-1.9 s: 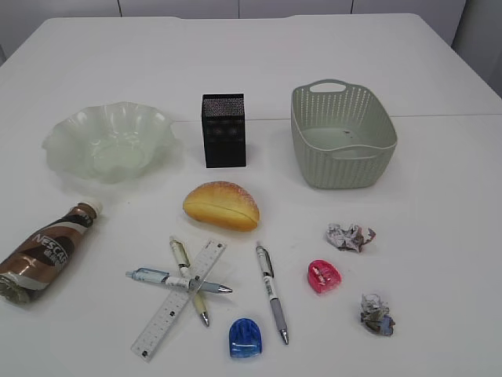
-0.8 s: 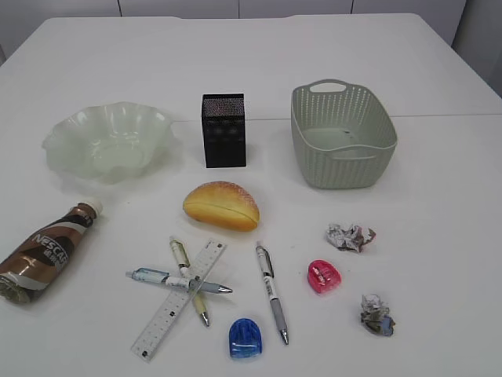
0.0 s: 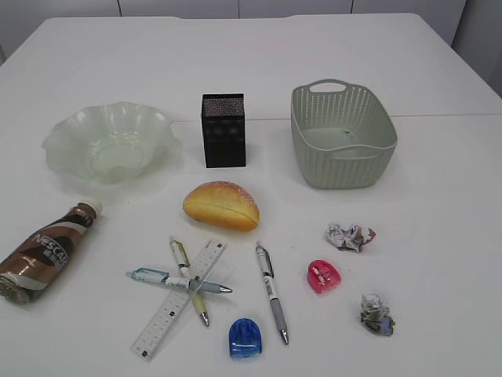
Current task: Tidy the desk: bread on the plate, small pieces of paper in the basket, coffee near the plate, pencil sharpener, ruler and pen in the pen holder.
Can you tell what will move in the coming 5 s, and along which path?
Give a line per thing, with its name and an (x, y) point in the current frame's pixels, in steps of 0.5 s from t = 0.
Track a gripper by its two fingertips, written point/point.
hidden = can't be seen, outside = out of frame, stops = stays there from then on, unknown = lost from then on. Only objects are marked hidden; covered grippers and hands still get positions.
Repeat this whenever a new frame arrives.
robot's left gripper: outside outside outside (65, 68)/(92, 84) (174, 118)/(185, 142) (214, 164)/(225, 189) (222, 159)/(236, 190) (221, 170)/(232, 199) (221, 181)/(229, 210) (224, 190)/(231, 216) (227, 201)/(231, 212)

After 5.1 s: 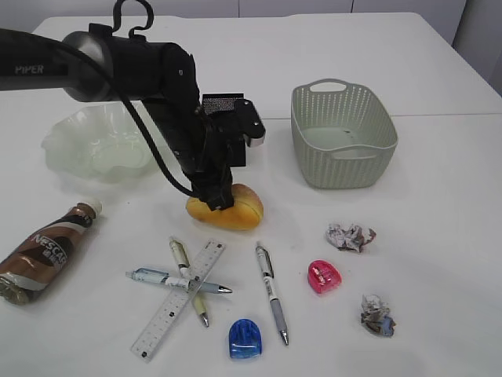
golden bread roll: (225, 207) (226, 205) (208, 209) (189, 195) (160, 156) (129, 127) (92, 123) (105, 140) (109, 146) stops
robot's left gripper: (228, 203)/(230, 211) (227, 204)/(231, 209) (210, 198)/(216, 202) (191, 183)/(199, 186) (182, 156)/(191, 157) (115, 114)/(124, 115) (87, 113)/(96, 114) (93, 127)/(116, 130) (78, 112)/(120, 116) (58, 59)/(101, 61) outside
robot's right gripper: outside outside outside outside outside outside outside outside outside (491, 199)/outside (487, 194)/outside

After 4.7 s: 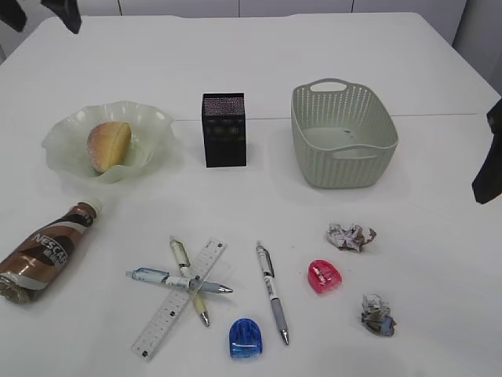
crumpled grey-blue paper ball: (377, 315) (377, 315) (377, 315) (377, 315) (377, 315) (377, 315) (377, 315) (379, 315) (380, 303) (374, 247) (367, 191)
robot's left gripper: (26, 23)/(74, 24) outside outside stops
robot's right gripper: (484, 198)/outside (492, 196)/outside (465, 225)/outside (418, 268)/(461, 260) (365, 285)/(404, 277) (363, 312)/(399, 304) (360, 326)/(395, 317) (362, 322)/(388, 316) (376, 322)/(377, 322) (381, 304)/(381, 304) (356, 192)/(356, 192)

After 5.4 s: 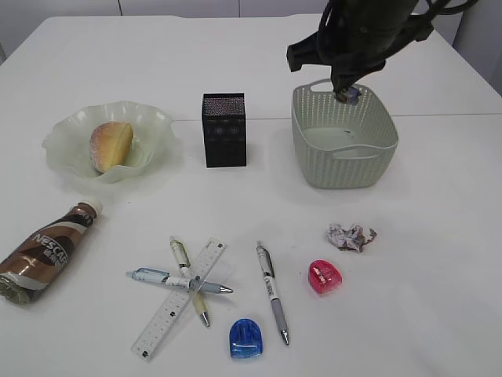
crumpled grey-blue paper ball: (347, 92) (350, 94) (323, 137) hidden hidden hidden hidden hidden hidden hidden hidden
robot's right gripper: (340, 84)/(340, 84) (348, 79)/(348, 79) (322, 86)/(343, 84) (329, 86)/(367, 84) (330, 127)/(369, 119) (330, 136)/(361, 128) (365, 231)/(397, 220) (346, 211)/(381, 203) (335, 233)/(374, 225) (340, 234)/(378, 224) (335, 240)/(372, 230)

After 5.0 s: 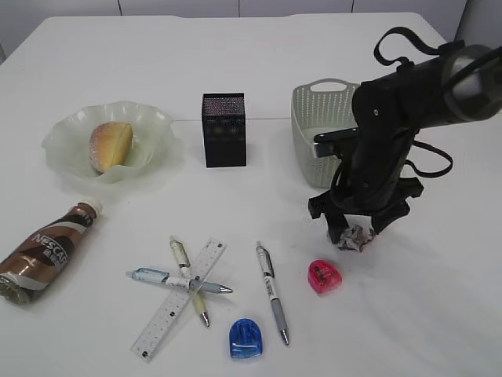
crumpled white-pink paper ball: (350, 237) (351, 237) (353, 237) (348, 238) (350, 222) (356, 150) (362, 91) (353, 128) (345, 158) stops
robot's right gripper: (335, 240)/(372, 230) (333, 241)/(370, 232) (335, 246)/(371, 237) (347, 243)/(358, 241) (356, 236)/(356, 236) (358, 167)/(358, 167) (379, 80)/(379, 80) (343, 105)/(371, 103) (341, 96)/(377, 95) (330, 84)/(367, 83) (416, 130)/(464, 123)

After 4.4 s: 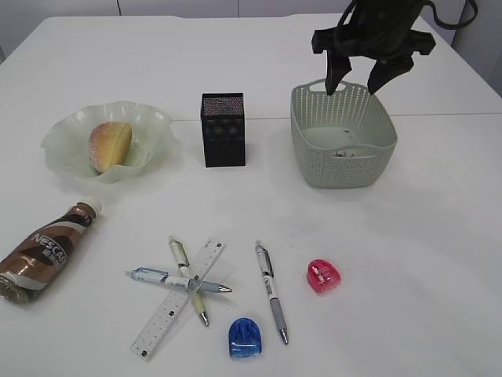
brown Nescafe coffee bottle: (47, 253) (47, 253) (47, 253) (47, 253) (47, 254) (46, 254) (46, 256) (43, 260) (34, 249) (25, 215) (16, 182)
robot's left gripper: outside outside outside/(15, 137) (12, 213)/(54, 222) (25, 233)/(65, 242) (39, 229)/(78, 237) (44, 245)/(83, 254) (47, 250)/(70, 256) (39, 262)/(62, 267) (2, 246)/(28, 249) outside/(2, 154)
robot's right gripper: (330, 88)/(366, 87) (399, 120)/(445, 114) outside outside outside outside outside outside outside stops

